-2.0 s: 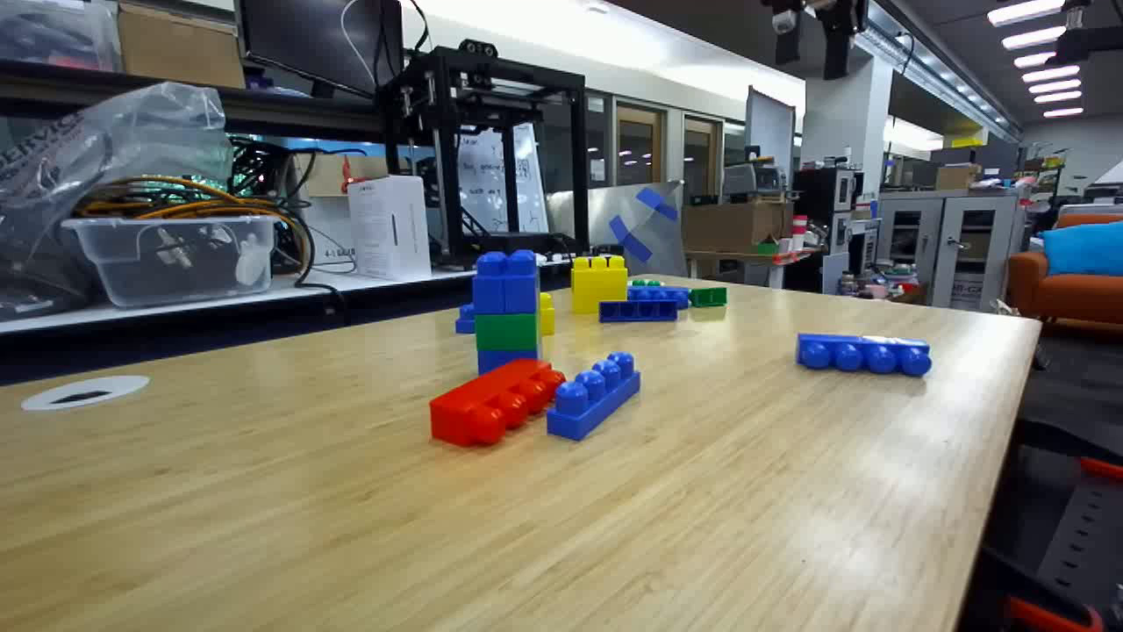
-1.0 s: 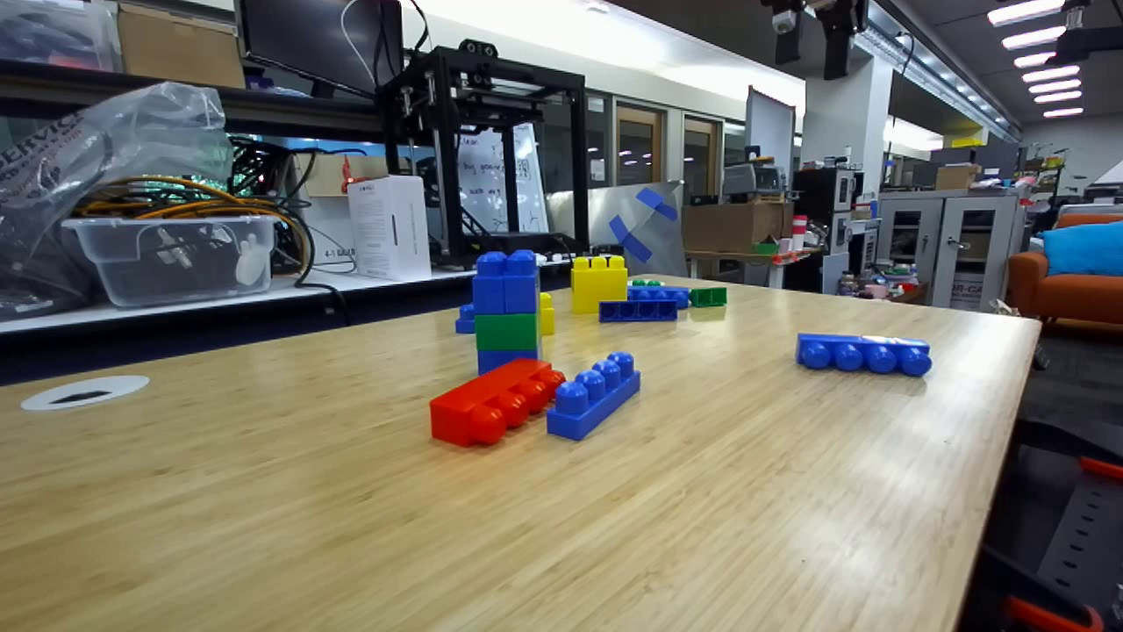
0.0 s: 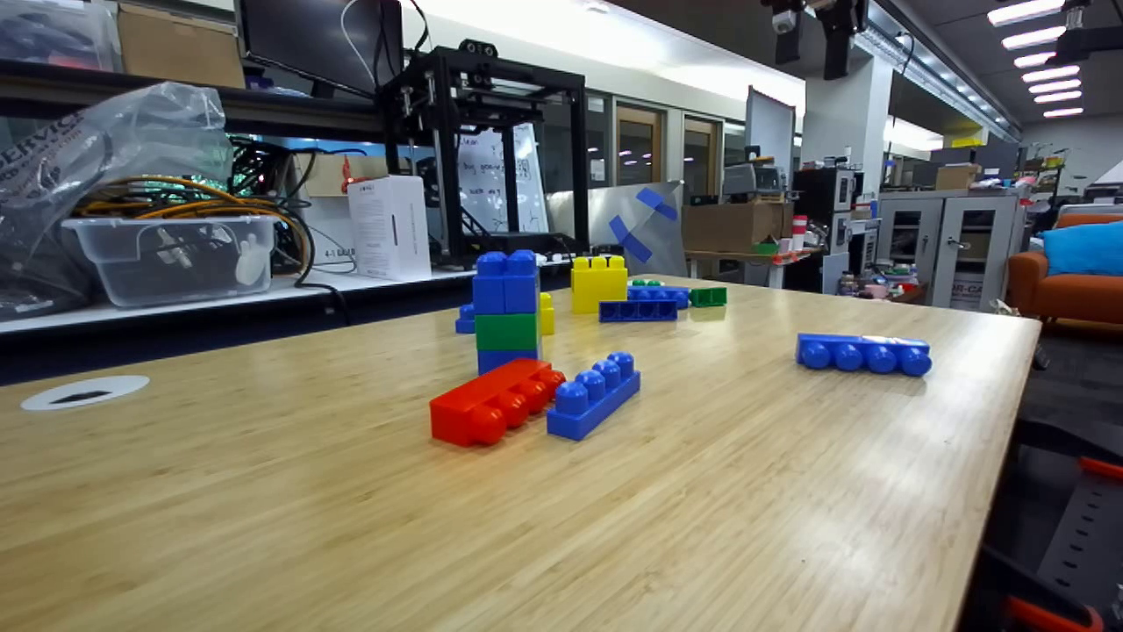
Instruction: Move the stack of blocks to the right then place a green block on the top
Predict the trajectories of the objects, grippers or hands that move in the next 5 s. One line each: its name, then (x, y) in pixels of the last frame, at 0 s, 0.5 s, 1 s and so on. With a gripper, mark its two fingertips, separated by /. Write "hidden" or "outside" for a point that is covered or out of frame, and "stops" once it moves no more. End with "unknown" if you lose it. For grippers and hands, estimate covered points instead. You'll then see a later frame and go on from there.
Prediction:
gripper: (831, 78)/(789, 63) (831, 78)/(789, 63) (831, 78)/(789, 63) (829, 79)/(787, 64) (782, 101)/(728, 87) (693, 99)/(625, 82) (612, 167)/(544, 155) (550, 204)/(477, 194) (540, 222)/(463, 217) (549, 232)/(470, 233) (547, 246)/(467, 249)

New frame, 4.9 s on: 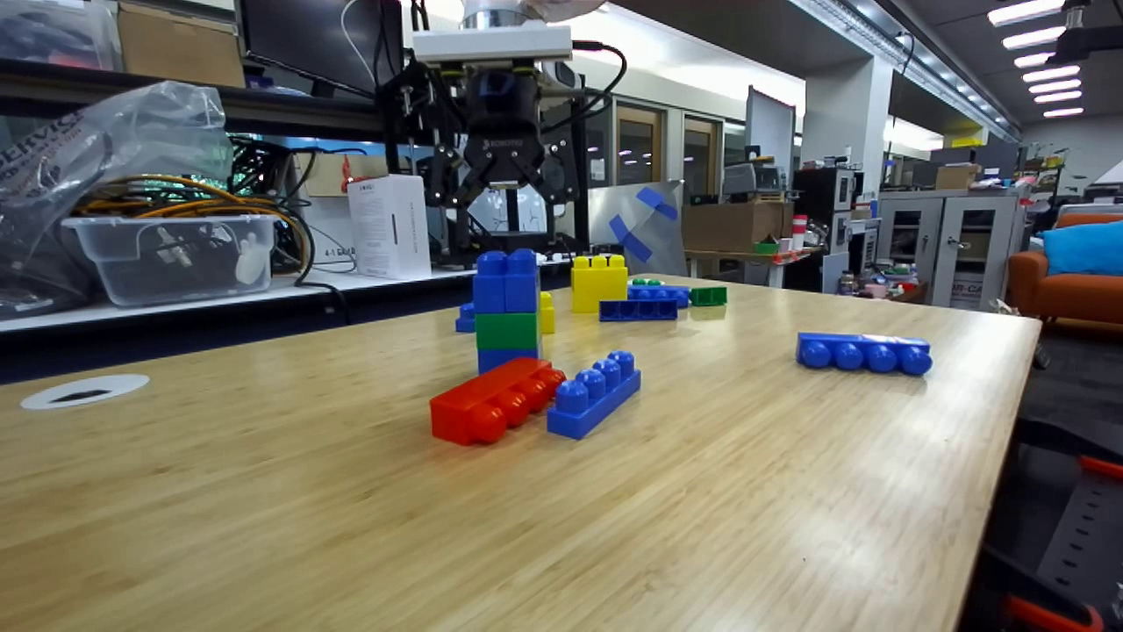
blue and green block stack: (507, 314) (507, 314) (507, 314) (508, 314) (514, 312) (543, 305) (576, 296) (630, 283) (675, 293) (693, 300) (694, 300)
gripper: (547, 245)/(466, 247) (552, 256)/(471, 260) (556, 264)/(474, 269) (556, 279)/(476, 285) (542, 295)/(484, 299) (555, 290)/(500, 294) (598, 273)/(547, 275) (653, 262)/(604, 262) (701, 274)/(653, 273) (717, 282)/(669, 282) (718, 281)/(670, 283)

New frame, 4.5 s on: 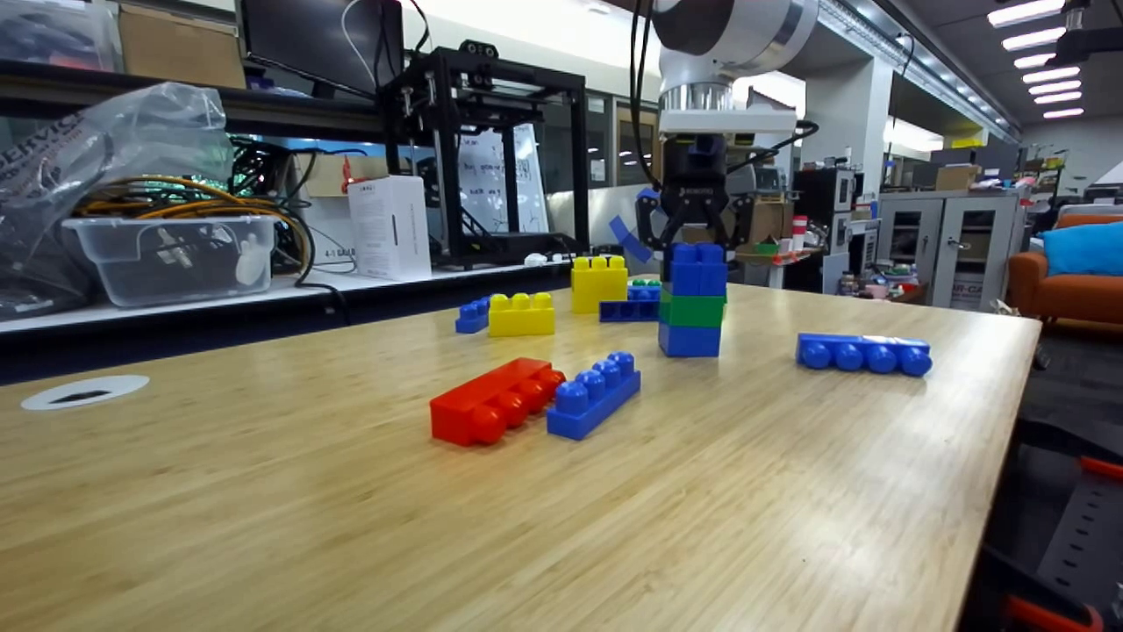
gripper: (717, 282)/(669, 282) (718, 281)/(670, 283) (727, 271)/(661, 275) (740, 179)/(674, 178) (786, 126)/(737, 123) (775, 177)/(732, 177) (765, 202)/(722, 203) (759, 207)/(716, 207) (759, 207)/(716, 207) (759, 207)/(716, 207) (746, 200)/(702, 199)

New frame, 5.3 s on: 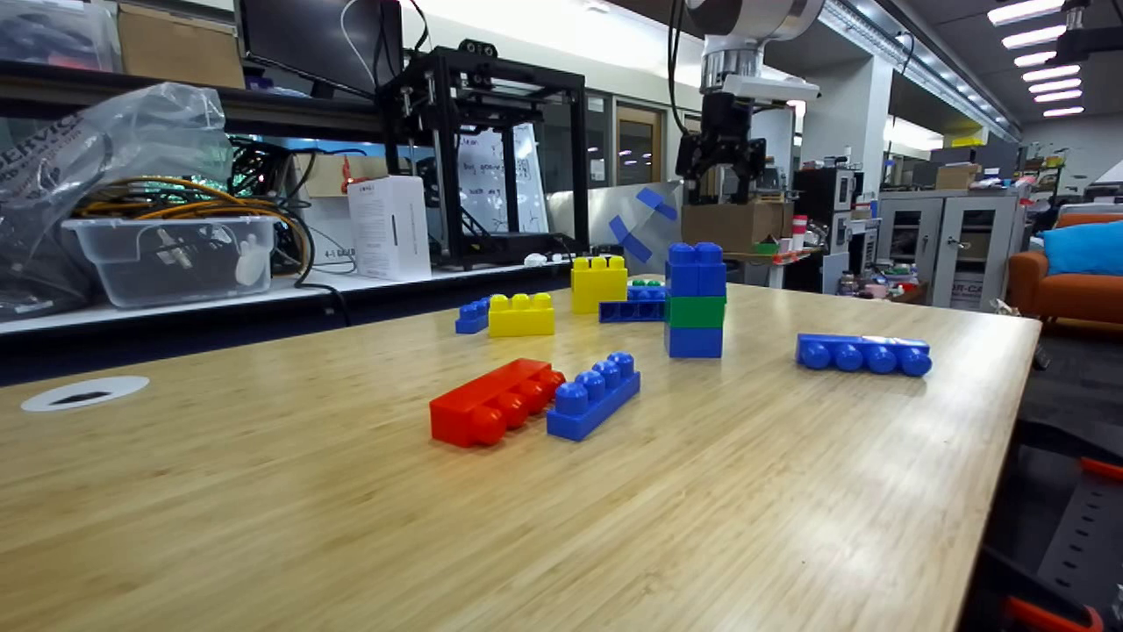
gripper: (740, 204)/(697, 205) (754, 218)/(711, 221) (743, 246)/(700, 251) (738, 269)/(697, 275) (745, 274)/(703, 282) (750, 281)/(709, 290) (748, 283)/(706, 291) (743, 287)/(701, 295) (730, 290)/(690, 298) stops

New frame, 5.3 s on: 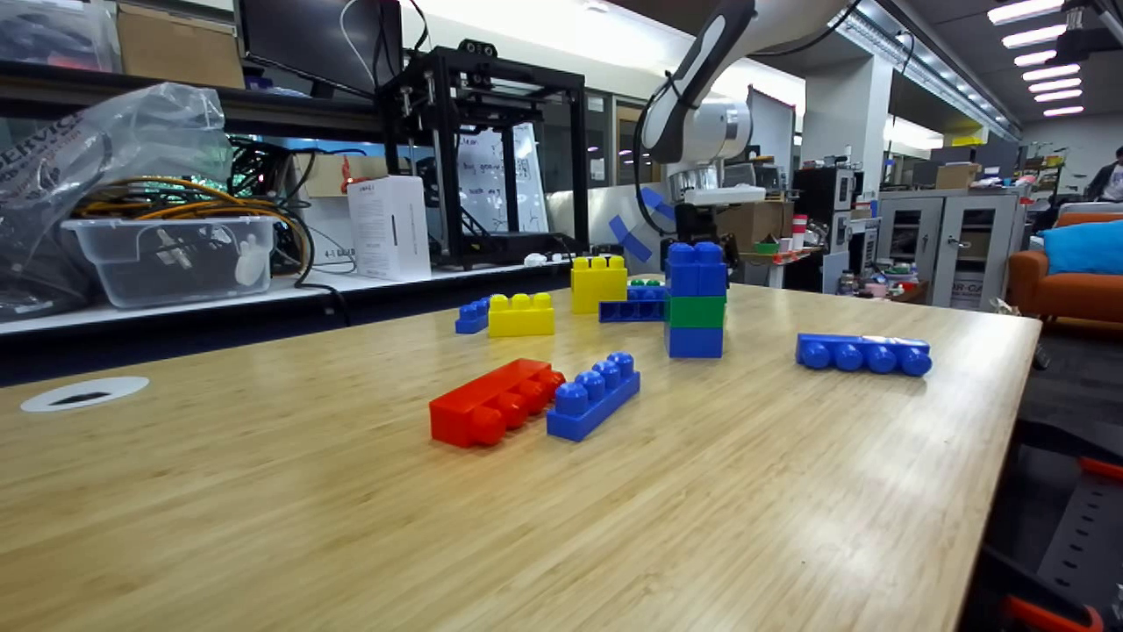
small green block: hidden hidden hidden hidden hidden hidden hidden hidden (711, 295) (703, 276) (691, 245)
gripper: (724, 289)/(684, 295) (729, 287)/(689, 292) (727, 284)/(687, 289) (724, 283)/(684, 288) (724, 282)/(684, 286) (725, 282)/(685, 287) (731, 291)/(690, 297) (725, 291)/(685, 297) (718, 296)/(692, 299) (719, 292)/(692, 296) (700, 247)/(676, 250)

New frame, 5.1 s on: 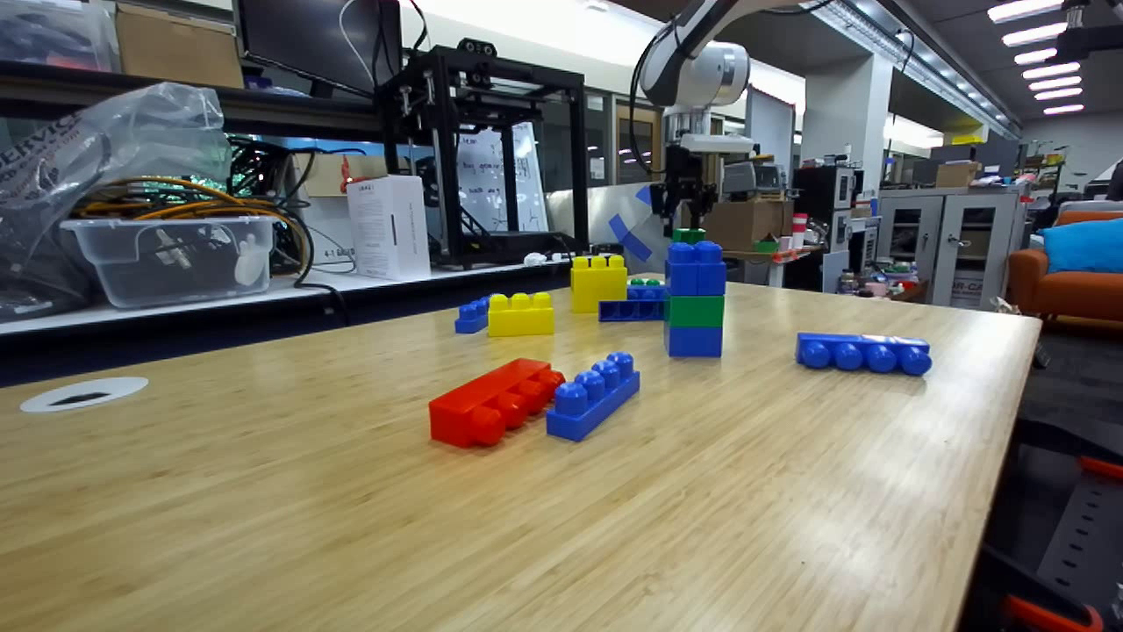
small green block: (688, 237) (688, 229) (694, 224) (701, 219) (705, 216) (704, 214) (703, 203) (699, 197) (697, 198) (700, 198) (709, 200)
gripper: (694, 237)/(671, 239) (688, 227)/(671, 226) (701, 232)/(691, 227) (698, 222)/(698, 214) (697, 219)/(699, 210) (696, 219)/(698, 208) (698, 208)/(697, 193) (690, 203)/(691, 187) (684, 202)/(694, 189) (687, 203)/(696, 188) (698, 205)/(706, 189)

